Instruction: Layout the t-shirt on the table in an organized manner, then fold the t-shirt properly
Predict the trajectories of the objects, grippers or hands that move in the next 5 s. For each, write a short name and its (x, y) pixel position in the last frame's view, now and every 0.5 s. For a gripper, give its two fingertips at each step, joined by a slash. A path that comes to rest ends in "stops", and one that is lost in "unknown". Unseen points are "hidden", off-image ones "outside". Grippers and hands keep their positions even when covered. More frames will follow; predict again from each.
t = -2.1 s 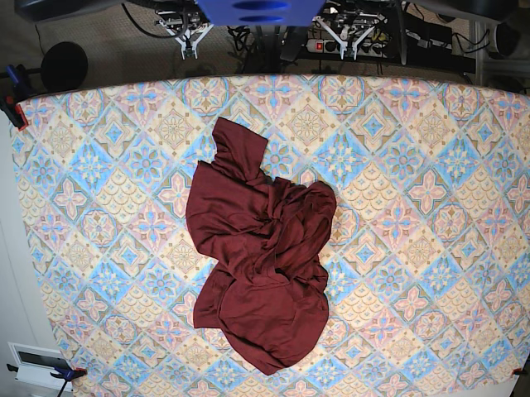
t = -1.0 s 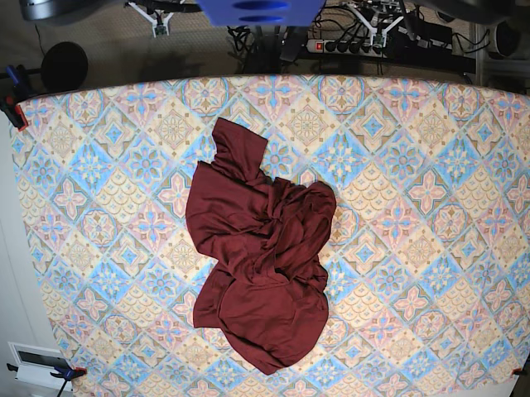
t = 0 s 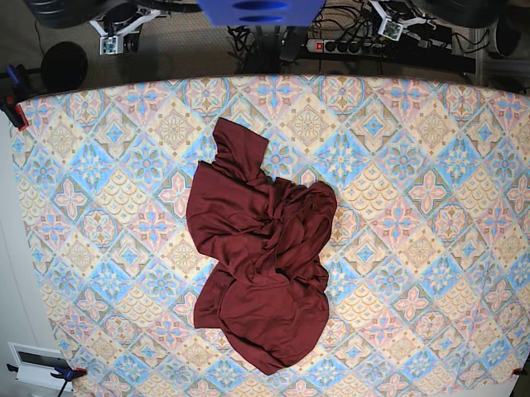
maroon long-sleeve t-shirt: (261, 247) (261, 247) (261, 247) (261, 247) (261, 247) (263, 248) (276, 243) (294, 237) (300, 237) stops
robot's left gripper: (374, 36)/(374, 36) (384, 93)/(384, 93) (385, 179)/(383, 179) (344, 225)/(331, 222) (308, 218)/(296, 211) (289, 213)/(281, 208) (383, 249)/(382, 249) (451, 179)/(450, 179) (437, 153)/(421, 153) (461, 156)/(445, 158) (477, 163)/(462, 167)
robot's right gripper: (138, 47)/(137, 47) (156, 81)/(155, 81) (220, 116)/(217, 117) (237, 121)/(231, 123) (236, 120)/(231, 121) (236, 121)/(231, 123) (236, 125)/(230, 127) (236, 125)/(231, 127) (253, 120)/(248, 122) (306, 173)/(301, 177) (314, 192)/(303, 202)

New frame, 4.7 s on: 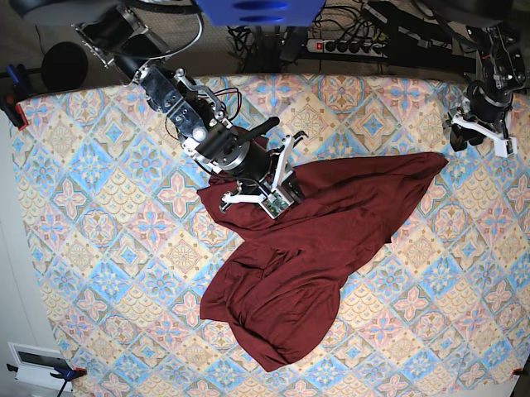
maroon long-sleeve t-shirt: (301, 237) (301, 237) (301, 237) (301, 237) (291, 238) (278, 239) (268, 241) (269, 241) (268, 242) (271, 243) (273, 243)
robot's left gripper: (468, 149)/(453, 153) (477, 162)/(462, 166) (476, 156)/(461, 160) (471, 149)/(456, 153) (467, 151)/(452, 155) (443, 177)/(426, 178) (392, 184)/(374, 176) (336, 184)/(322, 167) (318, 186)/(309, 170) (356, 204)/(354, 203) (366, 188)/(364, 187)
robot's right gripper: (299, 191)/(294, 195) (304, 208)/(294, 218) (297, 220)/(281, 239) (308, 208)/(296, 229) (270, 245)/(268, 246) (192, 248)/(191, 249) (158, 235)/(157, 235) (161, 234)/(154, 237) (164, 231)/(157, 235) (205, 229)/(199, 234) (243, 213)/(232, 227)

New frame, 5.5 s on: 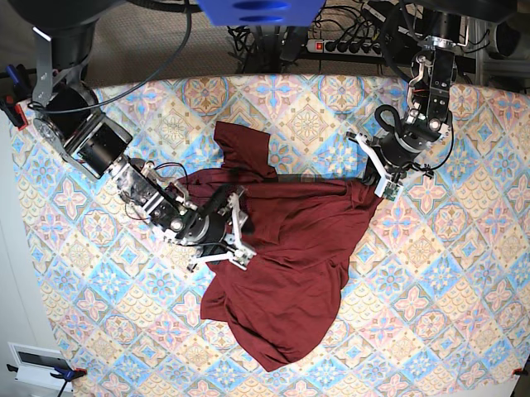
maroon long-sleeve t-shirt: (276, 243) (274, 243) (272, 243) (270, 243) (276, 249) (288, 267) (338, 280) (413, 269) (401, 244) (387, 237) (371, 226)
robot's left gripper: (366, 185)/(364, 184) (366, 185)/(364, 184) (373, 194)/(371, 193) (385, 228)/(383, 227) (393, 272)/(391, 271) (392, 336)/(390, 335) outside outside (470, 203)/(469, 202) (352, 213)/(351, 212) (271, 138)/(267, 134)
robot's right gripper: (245, 228)/(235, 242) (260, 215)/(251, 229) (258, 232)/(258, 233) (223, 252)/(223, 253) (199, 291)/(199, 291) (193, 285)/(193, 285) (261, 202)/(259, 205) (286, 183)/(284, 187) (290, 182)/(288, 187) (242, 221)/(239, 225) (216, 214)/(213, 218)

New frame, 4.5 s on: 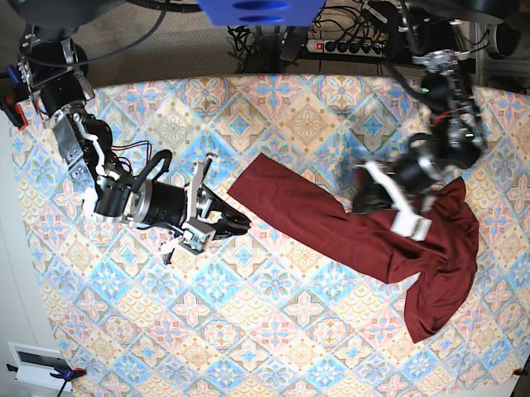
maroon long-sleeve t-shirt: (387, 237) (371, 226) (355, 215) (345, 208) (345, 208) (345, 208) (345, 208) (345, 208) (345, 208) (339, 214) (290, 237)
robot's left gripper: (352, 213)/(351, 212) (271, 138)/(267, 134) (366, 181)/(348, 168) (438, 188)/(422, 185) (450, 175)/(438, 173) (450, 174)/(438, 173) (450, 175)/(438, 173) (448, 174)/(436, 173) (448, 175)/(436, 174) (449, 176)/(436, 175) (451, 182)/(439, 181)
robot's right gripper: (242, 221)/(239, 225) (216, 214)/(213, 218) (254, 207)/(251, 213) (302, 212)/(298, 220) (310, 223)/(299, 237) (308, 227)/(297, 240) (325, 228)/(314, 242) (315, 219)/(303, 231) (310, 225)/(310, 225) (285, 274)/(284, 274) (182, 318)/(181, 319)

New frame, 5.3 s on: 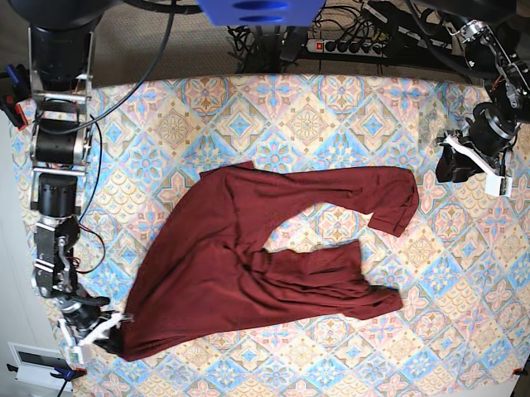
maroon long-sleeve t-shirt: (254, 254) (239, 256) (227, 258) (227, 258) (227, 258) (224, 258) (214, 259) stops
robot's left gripper: (451, 183)/(439, 182) (448, 185)/(436, 184) (410, 199)/(396, 193) (394, 188)/(383, 179) (398, 206)/(377, 191) (342, 171)/(342, 170) (318, 105)/(317, 104) (348, 115)/(347, 113) (348, 114)/(347, 113) (350, 114)/(349, 113) (359, 133)/(358, 132)
robot's right gripper: (122, 344)/(122, 344) (113, 312)/(101, 311) (149, 237)/(136, 240) (142, 214)/(129, 216) (143, 217)/(131, 219) (143, 218)/(131, 220) (137, 216)/(124, 218) (121, 232)/(109, 231) (121, 245)/(104, 242) (143, 243)/(127, 240) (139, 241)/(139, 241)

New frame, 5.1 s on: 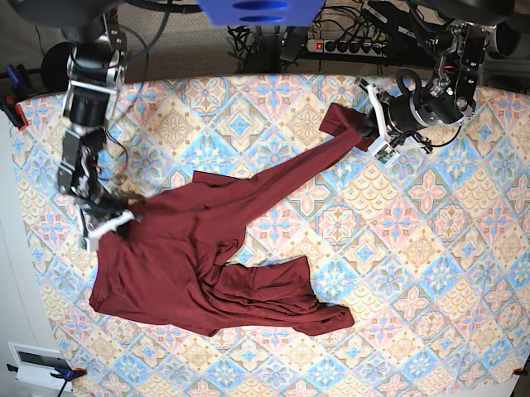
maroon long-sleeve t-shirt: (212, 256) (185, 238) (157, 220) (163, 217) (166, 215) (166, 215) (166, 215) (166, 215) (169, 216) (185, 214) (200, 212)
robot's left gripper: (358, 133)/(357, 132) (335, 101)/(334, 100) (336, 138)/(335, 136) (341, 181)/(330, 170) (310, 230)/(298, 221) (259, 237)/(252, 224) (271, 250)/(263, 238) (261, 258)/(254, 249) (270, 250)/(269, 248) (346, 256)/(344, 255) (409, 204)/(408, 203)
robot's right gripper: (129, 230)/(128, 230) (69, 193)/(68, 193) (55, 180)/(55, 180) (55, 177)/(54, 177) (50, 173)/(49, 173) (50, 173)/(50, 173) (51, 173)/(50, 173) (51, 173)/(50, 173) (51, 173)/(51, 173) (52, 173)/(52, 173) (31, 175)/(31, 175)

